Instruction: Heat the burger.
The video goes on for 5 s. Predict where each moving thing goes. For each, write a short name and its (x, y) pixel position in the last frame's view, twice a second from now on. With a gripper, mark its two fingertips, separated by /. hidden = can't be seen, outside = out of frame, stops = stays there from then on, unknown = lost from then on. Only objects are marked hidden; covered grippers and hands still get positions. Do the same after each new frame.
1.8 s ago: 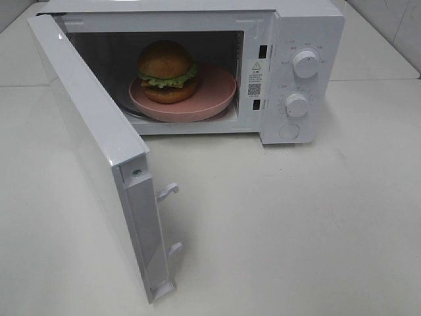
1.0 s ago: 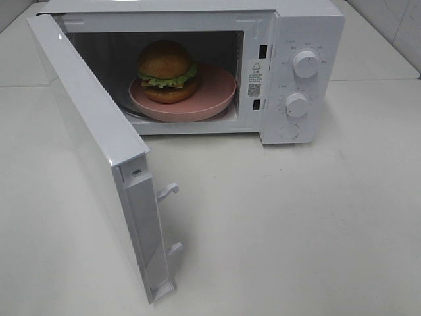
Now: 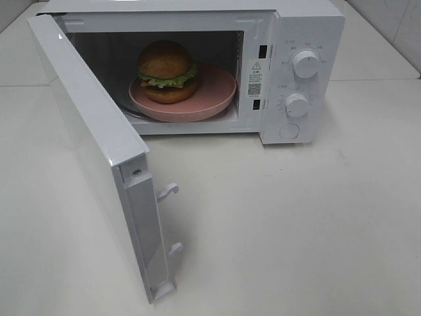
white microwave door: (103, 151) (103, 151) (103, 151) (103, 151) (103, 151) (103, 151) (103, 151) (103, 151) (113, 144) (137, 122) (157, 91)
left gripper: outside outside outside outside outside outside outside outside (49, 94)/(53, 98) (81, 94)/(84, 98) (116, 87)/(119, 91)

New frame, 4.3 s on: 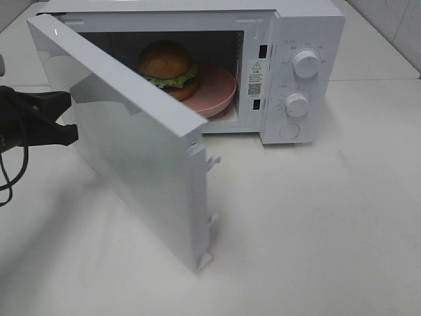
white microwave door: (128, 134) (149, 103) (161, 85) (161, 85) (161, 84) (161, 83) stops
left gripper: (66, 96)/(70, 100) (102, 90)/(105, 94) (133, 85)/(136, 89) (168, 80)/(172, 83) (197, 74)/(201, 77) (213, 77)/(216, 80) (229, 79)/(232, 82) (242, 76)/(246, 79) (251, 74)/(255, 77) (244, 77)/(249, 81) (238, 81)/(243, 86)

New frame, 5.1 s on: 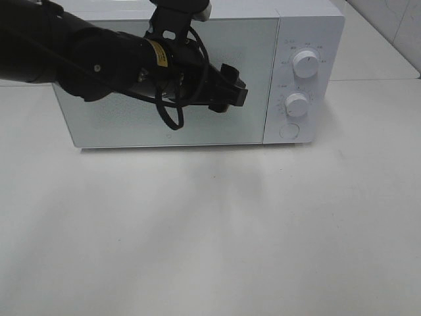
left gripper: (236, 82)/(241, 87) (198, 128)/(203, 133) (144, 164)/(149, 168) (26, 158)/(31, 162) outside outside outside outside outside outside outside

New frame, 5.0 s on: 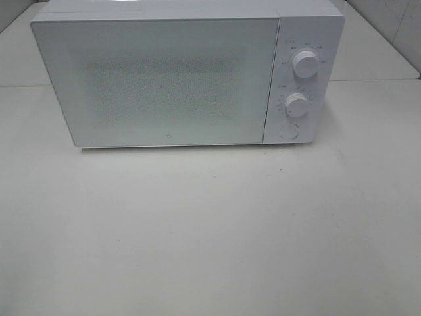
right gripper: outside outside outside (412, 69)/(416, 64) (390, 60)/(400, 57) (374, 73)/(398, 74) (326, 98)/(364, 101) (292, 113)/(338, 114) (280, 108)/(325, 108) (274, 100)/(321, 100) (270, 104)/(316, 104)

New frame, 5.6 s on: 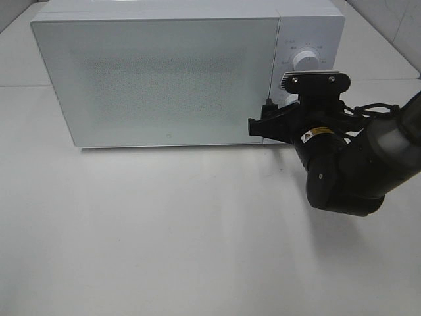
right gripper: (270, 103)/(316, 103) (284, 103)/(309, 104) (284, 103)/(309, 105) (289, 97)/(305, 113) (292, 95)/(300, 115) (294, 93)/(297, 116) (293, 93)/(297, 118) (292, 89)/(298, 114) (292, 76)/(303, 97) (288, 73)/(301, 88) (272, 104)/(279, 105)

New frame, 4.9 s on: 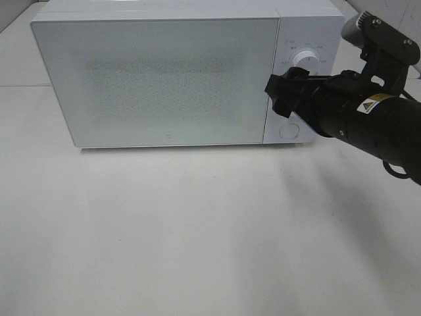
right gripper: (275, 101)/(283, 103) (261, 117)/(265, 111) (276, 164)/(280, 157) (337, 174)/(340, 167) (388, 174)/(389, 165) outside outside outside outside outside outside

